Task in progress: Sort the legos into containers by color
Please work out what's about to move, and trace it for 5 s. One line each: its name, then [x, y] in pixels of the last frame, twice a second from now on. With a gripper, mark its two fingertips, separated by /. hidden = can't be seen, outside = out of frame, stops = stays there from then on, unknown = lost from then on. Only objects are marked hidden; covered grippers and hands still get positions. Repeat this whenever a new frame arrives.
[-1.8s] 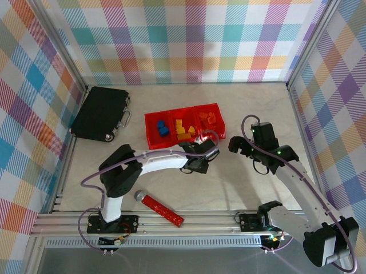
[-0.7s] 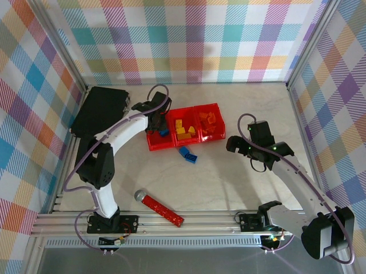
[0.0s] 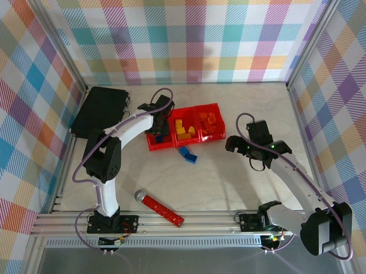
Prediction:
robot's left gripper: [151, 130]/[161, 130] [160, 123]/[178, 126] [174, 151]/[193, 155] [181, 158]/[198, 160] [182, 164]/[201, 159] [185, 162]/[198, 153] [185, 161]/[195, 153] [185, 160]/[191, 157] [190, 160]/[196, 159] [164, 129]/[170, 128] [148, 126]/[154, 125]

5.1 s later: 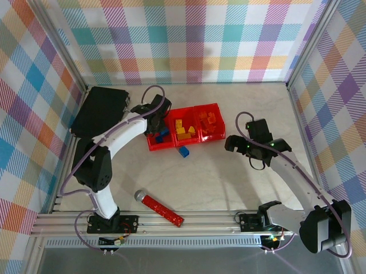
chunky blue lego brick: [184, 151] [184, 151] hidden hidden hidden hidden hidden hidden hidden [155, 130] [153, 136]
robot's left gripper: [149, 128]/[155, 127] [149, 127]/[165, 124] [143, 134]/[163, 127] [163, 154]/[183, 146] [176, 156]/[194, 150] [176, 154]/[191, 149] [178, 151]/[186, 149] [178, 150]/[184, 149] [158, 120]/[164, 119] [151, 123]/[157, 121] [149, 127]/[164, 122]

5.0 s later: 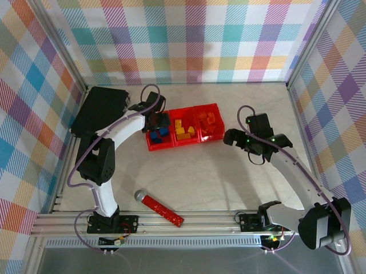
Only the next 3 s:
robot's left gripper: [149, 127]/[164, 122] [130, 102]/[152, 101] [105, 115]/[127, 110] [106, 127]/[127, 121] [116, 129]/[136, 127] [113, 135]/[134, 133] [116, 135]/[135, 134]
robot's right gripper: [228, 138]/[247, 145] [231, 122]/[252, 125] [249, 109]/[271, 108] [245, 128]/[264, 129] [242, 134]/[260, 134] stops

